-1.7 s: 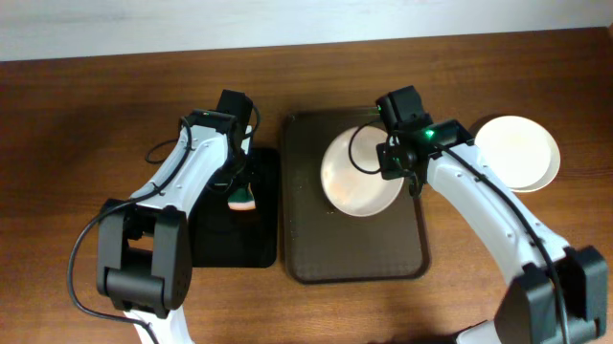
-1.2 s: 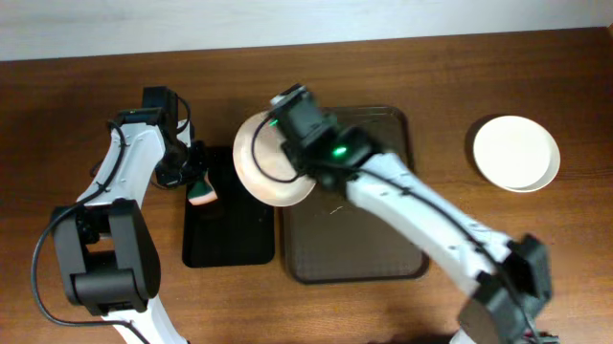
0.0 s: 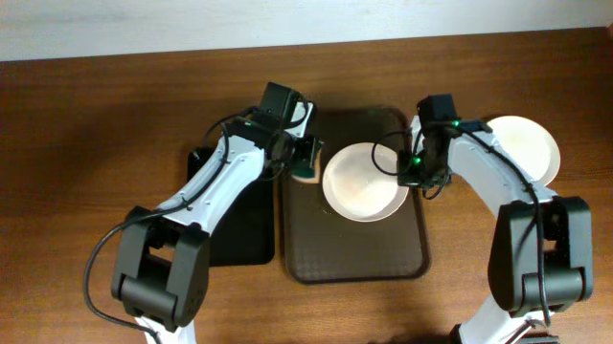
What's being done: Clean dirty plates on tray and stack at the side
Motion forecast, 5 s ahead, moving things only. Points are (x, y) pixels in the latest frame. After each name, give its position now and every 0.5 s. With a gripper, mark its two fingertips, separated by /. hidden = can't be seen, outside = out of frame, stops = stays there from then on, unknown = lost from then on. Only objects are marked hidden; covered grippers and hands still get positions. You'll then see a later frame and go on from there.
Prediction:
pinkish-white dirty plate: (366, 182) (358, 186) (326, 176) (328, 178) (340, 190) (343, 192) (345, 184) (346, 183) (344, 191) (460, 137) (299, 185)
green and orange sponge: (306, 166) (324, 180) hidden (267, 147) (303, 160) (315, 193) (309, 193) (237, 133) (234, 213) (233, 205) hidden
robot's left gripper: (310, 155)/(310, 155) (351, 179)/(351, 179) (299, 138)/(299, 138) (260, 130)/(260, 130) (319, 154)/(319, 154) (320, 184)/(320, 184) (319, 189)/(319, 189) (248, 120)/(248, 120) (233, 201)/(238, 201) (207, 171)/(239, 168) (105, 184)/(151, 162)
robot's right gripper: (406, 180)/(407, 180) (397, 189)/(397, 189) (402, 196)/(402, 196) (359, 180)/(366, 178) (378, 184)/(378, 184) (379, 187)/(379, 187) (387, 184)/(387, 184) (385, 186)/(386, 186) (382, 188)/(383, 188) (498, 144)/(498, 144) (348, 152)/(349, 152)

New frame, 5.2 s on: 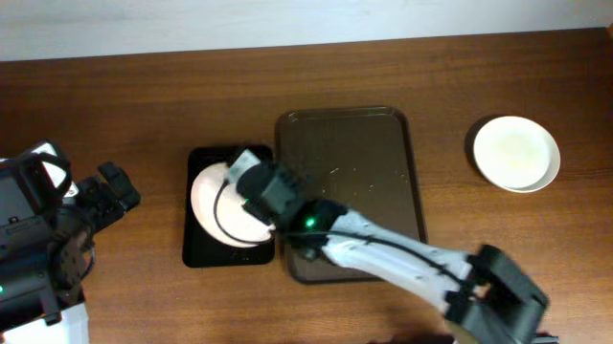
pinkish-white dirty plate: (235, 204) (229, 164) (386, 152) (542, 140) (514, 152) stops
robot's left gripper: (70, 206)/(122, 173) (72, 211)/(125, 178) (73, 211)/(125, 178) (72, 211)/(125, 178) (73, 211)/(125, 178) (72, 211)/(125, 178) (72, 211)/(125, 178) (72, 211)/(125, 178) (72, 211)/(124, 178) (72, 211)/(124, 178) (65, 191)/(126, 165)
robot's right gripper: (259, 172)/(259, 171) (241, 130)/(241, 130) (332, 100)/(332, 100) (579, 163)/(580, 164) (470, 111)/(491, 121) (295, 191)/(319, 173) (355, 176)/(405, 149) (441, 208)/(499, 196) (435, 207)/(489, 203) stops

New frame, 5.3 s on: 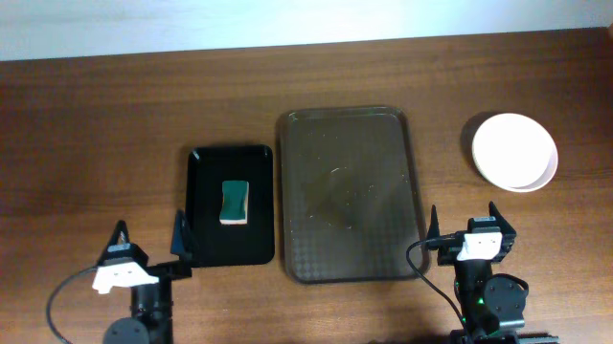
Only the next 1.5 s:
robot's left gripper: (123, 220)/(176, 210) (141, 232)/(189, 221) stops

